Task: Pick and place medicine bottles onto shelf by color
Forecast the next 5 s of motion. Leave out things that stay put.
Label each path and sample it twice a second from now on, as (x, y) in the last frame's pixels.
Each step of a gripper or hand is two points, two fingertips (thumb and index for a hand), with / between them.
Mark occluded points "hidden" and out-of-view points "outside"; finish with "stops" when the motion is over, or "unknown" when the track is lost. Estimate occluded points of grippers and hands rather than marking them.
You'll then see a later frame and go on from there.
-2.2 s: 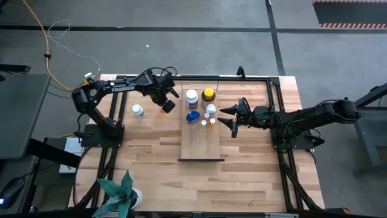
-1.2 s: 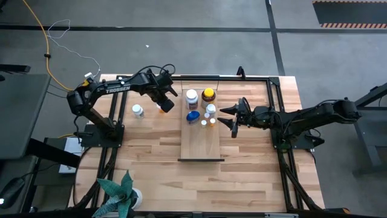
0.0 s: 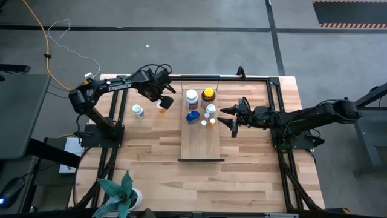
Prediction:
orange pill bottle with white cap: (161, 108) (161, 108) (161, 108) (161, 108) (162, 109) (167, 120) (183, 135) hidden hidden hidden hidden
robot's left gripper: (156, 99)/(164, 105) (158, 103)/(167, 108) (158, 103)/(166, 108) (159, 104)/(165, 107) (160, 106)/(165, 109) (162, 118)/(167, 123) (184, 130)/(187, 136) (189, 125)/(191, 133) (191, 128)/(192, 136) (191, 130)/(191, 139) (192, 127)/(193, 137)

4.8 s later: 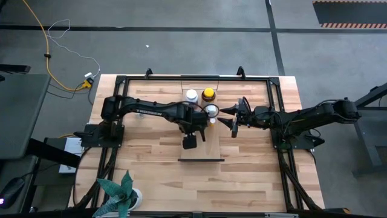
robot's left gripper: (191, 129)/(192, 139) (195, 126)/(196, 136) (191, 130)/(191, 131) (190, 131)/(190, 131) (191, 132)/(191, 132) (192, 132)/(192, 132) (192, 131)/(192, 131) (190, 128)/(190, 128) (179, 137)/(179, 137) (185, 142)/(185, 142) (191, 139)/(191, 139)

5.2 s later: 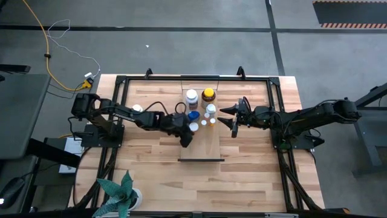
robot's left gripper: (194, 134)/(194, 134) (183, 125)/(183, 125) (148, 108)/(149, 109) (129, 103)/(138, 108) (131, 102)/(141, 106) (128, 108)/(138, 112) (129, 106)/(138, 110) (128, 111)/(137, 115) (131, 107)/(139, 111) (135, 105)/(141, 108) (154, 119)/(158, 123)

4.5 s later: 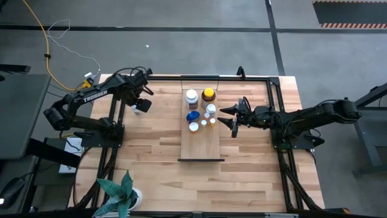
white medicine bottle: (137, 109) hidden hidden hidden (194, 135) stops
robot's left gripper: (135, 105)/(141, 108) (154, 119)/(158, 123) (178, 133)/(181, 139) (186, 132)/(188, 139) (192, 130)/(192, 138) (189, 128)/(191, 138) (185, 113)/(187, 124) (163, 108)/(163, 109) (153, 116)/(153, 116) (152, 114)/(152, 114) (152, 117)/(152, 117)
robot's right gripper: (218, 118)/(220, 110) (218, 118)/(220, 111) (218, 118)/(220, 111) (218, 118)/(220, 111) (218, 118)/(220, 111) (218, 118)/(220, 110) (218, 117)/(220, 110) (218, 117)/(220, 110) (218, 116)/(220, 110) (231, 117)/(231, 117) (240, 119)/(240, 118)

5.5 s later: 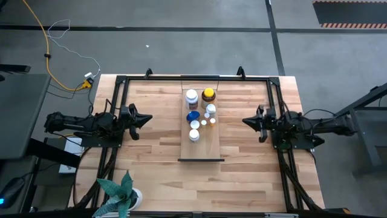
robot's left gripper: (152, 117)/(152, 117) (152, 117)/(152, 117) (152, 117)/(152, 117) (151, 116)/(151, 116) (151, 118)/(151, 118) (151, 118)/(151, 118) (151, 118)/(151, 118) (151, 118)/(151, 118) (151, 133)/(151, 133) (150, 136)/(150, 136) (150, 136)/(150, 136)

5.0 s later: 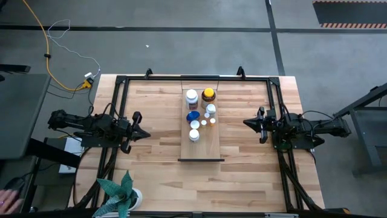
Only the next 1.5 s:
human hand: (2, 191)/(11, 190) (5, 189)/(14, 187) (7, 186)/(17, 185) (9, 184)/(20, 182)

